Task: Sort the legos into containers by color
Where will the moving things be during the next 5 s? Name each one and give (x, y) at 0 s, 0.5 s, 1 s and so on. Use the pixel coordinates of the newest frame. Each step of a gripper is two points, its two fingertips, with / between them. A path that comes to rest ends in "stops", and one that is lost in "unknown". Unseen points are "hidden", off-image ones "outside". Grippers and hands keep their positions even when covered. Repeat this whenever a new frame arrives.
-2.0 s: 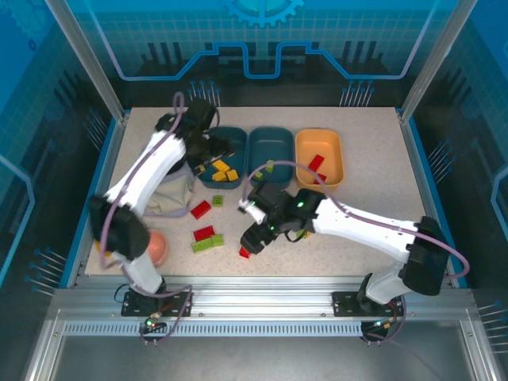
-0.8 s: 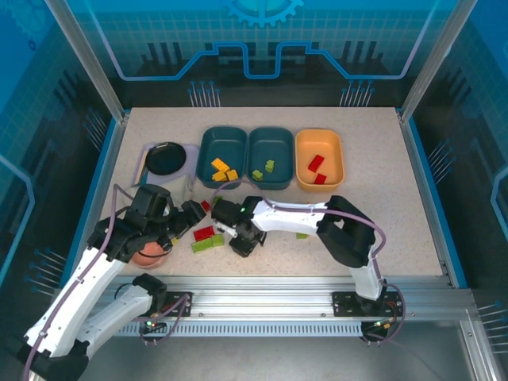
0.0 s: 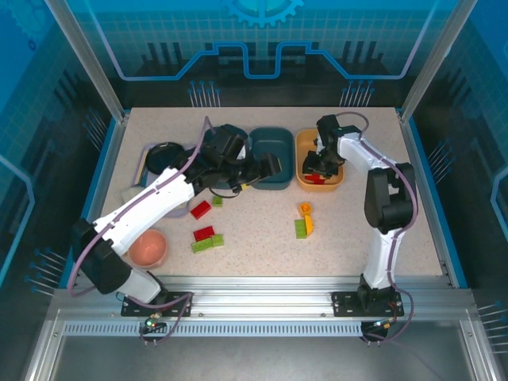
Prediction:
square yellow lego brick: (305, 209) (305, 209) (305, 209) (304, 209) (301, 211) (251, 174) (232, 158) stops
robot's left gripper: (254, 182)/(277, 171) (270, 192)/(293, 184) (282, 205)/(304, 199) (295, 212)/(316, 207) (298, 214)/(306, 212) (255, 179)/(263, 175) (226, 159)/(232, 154) (225, 165)/(237, 156) (184, 156)/(204, 138) (144, 222)/(163, 198) (141, 229)/(160, 205)
robot's right gripper: (307, 174)/(316, 176) (302, 169)/(317, 174) (319, 165)/(337, 169) (324, 215)/(345, 218) (324, 216)/(345, 219) (296, 217)/(315, 214) (252, 203)/(270, 196) (246, 203)/(265, 196) (205, 223)/(226, 207) (193, 235)/(218, 222) (199, 238)/(217, 229)

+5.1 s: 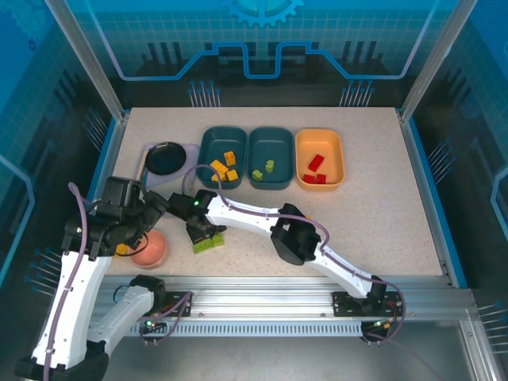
long red lego brick: hidden hidden (318, 162) (322, 164) (326, 167) stops
curved yellow lego brick: (309, 225) (309, 225) (309, 225) (309, 225) (309, 225) (309, 225) (309, 225) (309, 225) (309, 225) (309, 225) (301, 210)
robot's left gripper: (142, 230)/(161, 206) (177, 211)/(196, 193) (235, 194)/(258, 183) (255, 190)/(277, 183) (257, 192)/(280, 186) (276, 199)/(298, 195) (296, 218)/(315, 217) (301, 227)/(315, 226) (303, 228)/(313, 227) (305, 227)/(314, 226) (307, 225)/(313, 225)
robot's right gripper: (201, 237)/(216, 230) (229, 203)/(247, 198) (319, 151)/(333, 163) (324, 156)/(328, 171) (323, 152)/(327, 172) (318, 136)/(328, 156) (340, 208)/(357, 221) (338, 223)/(357, 233) (340, 226)/(359, 236) (343, 231)/(361, 240) (340, 230)/(359, 240)

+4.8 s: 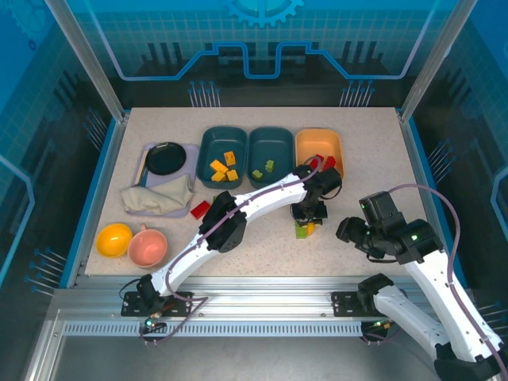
curved yellow lego brick: (310, 225) (288, 188) (241, 154) (221, 151) (218, 152) stops
long red lego brick: (201, 210) (201, 210) (201, 210) (201, 210) (201, 210) (201, 210) (201, 210) (203, 211) (204, 213) (214, 221) (234, 204)
robot's left gripper: (307, 227)/(313, 226) (308, 208)/(313, 207) (236, 153)/(241, 150) (213, 146)/(218, 143) (212, 155)/(223, 150) (194, 144)/(212, 132) (161, 211)/(179, 193) (148, 227)/(165, 209) (147, 230)/(164, 212) (153, 233)/(170, 215) (175, 234)/(190, 217)
robot's right gripper: (342, 232)/(361, 242) (334, 223)/(353, 231) (287, 203)/(305, 204) (249, 175)/(268, 176) (248, 166)/(266, 169) (222, 195)/(242, 190) (198, 209)/(220, 210) (194, 203)/(214, 212) (202, 208)/(214, 214) (214, 216)/(222, 219) (221, 209)/(229, 211)

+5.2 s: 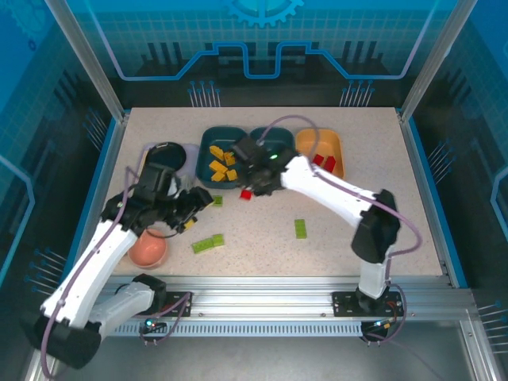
long red lego brick: (247, 191) (268, 177) (288, 162) (305, 151) stops
square green lego brick: (217, 201) (217, 201) (217, 201) (217, 201) hidden hidden (219, 201) (223, 204) (245, 180) (255, 164) (254, 163)
robot's left gripper: (196, 219)/(211, 203) (248, 175)/(264, 162) (269, 167)/(286, 156) (261, 180)/(280, 169) (207, 231)/(228, 219) (207, 207)/(228, 202) (212, 202)/(227, 200) (218, 201)/(225, 200) (236, 186)/(245, 186) (254, 159)/(263, 158) (250, 160)/(263, 159)
robot's right gripper: (245, 184)/(253, 187) (312, 145)/(319, 148) (305, 146)/(312, 149) (306, 137)/(321, 144) (269, 191)/(288, 188) (265, 214)/(283, 210) (268, 213)/(287, 210) (270, 212)/(289, 209) (286, 204)/(305, 204) (303, 205)/(322, 209) (304, 219)/(323, 223)

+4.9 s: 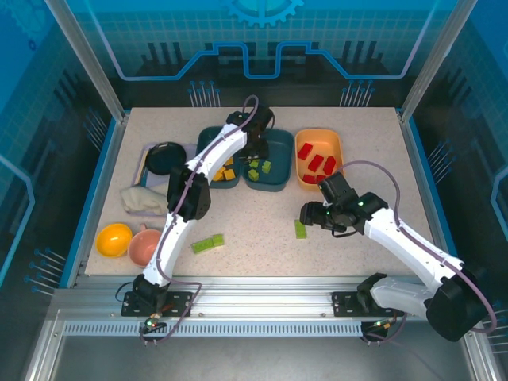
long green lego brick: (300, 229) (300, 229) (300, 229) (285, 197) (275, 171) hidden hidden hidden hidden hidden (273, 173)
robot's left gripper: (249, 159)/(261, 158) (251, 160)/(271, 157) (236, 168)/(258, 157) (213, 210)/(233, 196) (222, 185)/(240, 170) (219, 184)/(238, 169) (193, 240)/(209, 220) (202, 256)/(206, 232) (206, 253)/(208, 236) (206, 247)/(207, 241) (208, 207)/(210, 201)
robot's right gripper: (305, 217)/(325, 222) (298, 226)/(317, 228) (295, 231)/(308, 231) (290, 218)/(297, 218) (272, 171)/(278, 171) (268, 171)/(282, 174) (243, 170)/(261, 167) (241, 227)/(255, 219) (235, 227)/(247, 218) (233, 226)/(245, 217) (254, 193)/(267, 189)

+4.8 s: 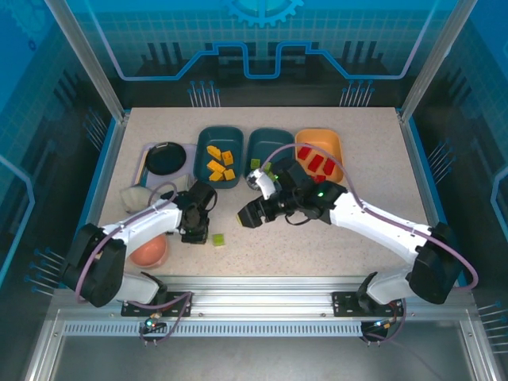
robot's left gripper: (201, 238)/(202, 231) (237, 165)/(241, 160) (267, 146)/(273, 143) (267, 152)/(281, 144) (201, 144)/(221, 127) (157, 224)/(180, 205) (154, 237)/(176, 218) (156, 237)/(178, 219) (180, 217)/(200, 200) (209, 190)/(229, 173) (228, 169)/(248, 154)
robot's right gripper: (239, 218)/(251, 210) (269, 167)/(285, 169) (288, 151)/(303, 158) (288, 160)/(305, 165) (241, 209)/(261, 203) (207, 240)/(228, 233) (213, 244)/(228, 240) (219, 239)/(226, 238) (237, 187)/(244, 186) (255, 149)/(262, 149) (272, 141)/(277, 143)

